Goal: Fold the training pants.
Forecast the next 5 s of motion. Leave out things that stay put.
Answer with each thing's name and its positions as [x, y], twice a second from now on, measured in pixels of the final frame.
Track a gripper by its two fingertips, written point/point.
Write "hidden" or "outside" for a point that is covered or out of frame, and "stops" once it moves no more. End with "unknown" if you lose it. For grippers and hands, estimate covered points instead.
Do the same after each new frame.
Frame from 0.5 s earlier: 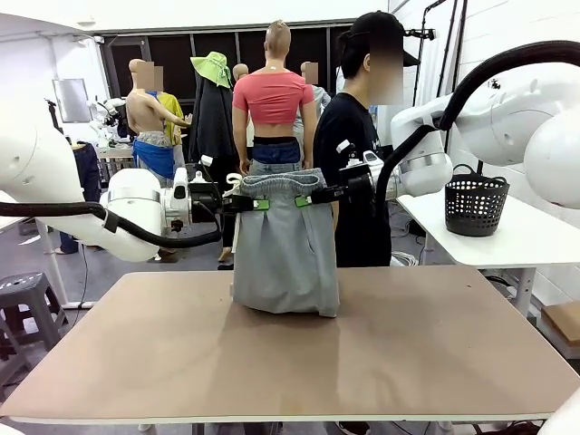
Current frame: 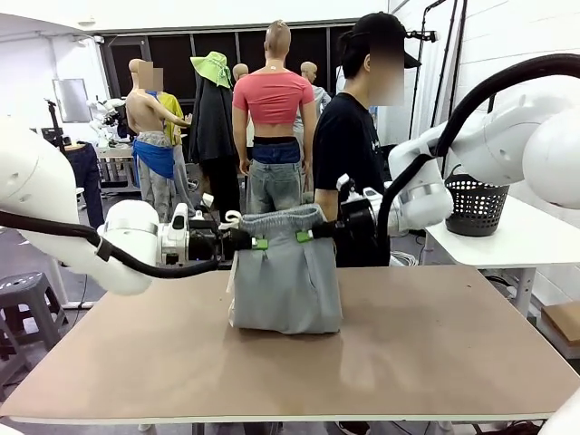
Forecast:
gray training pants: [285, 271] [285, 279] [285, 286] [285, 294] stops
robot's left gripper: [268, 244]/[268, 245] [270, 271]/[270, 273] [272, 271]/[272, 273] [273, 270]/[273, 272] [276, 273]/[275, 275] [275, 274]/[275, 276] [278, 275]/[277, 277] [277, 274]/[276, 276] [278, 275]/[278, 277] stops
robot's right gripper: [297, 237]/[297, 237] [300, 267]/[299, 266] [299, 267]/[298, 266] [298, 267]/[298, 266] [297, 272]/[296, 271] [298, 276]/[298, 274] [300, 276]/[299, 275] [299, 275]/[298, 274] [300, 278]/[299, 276] stops

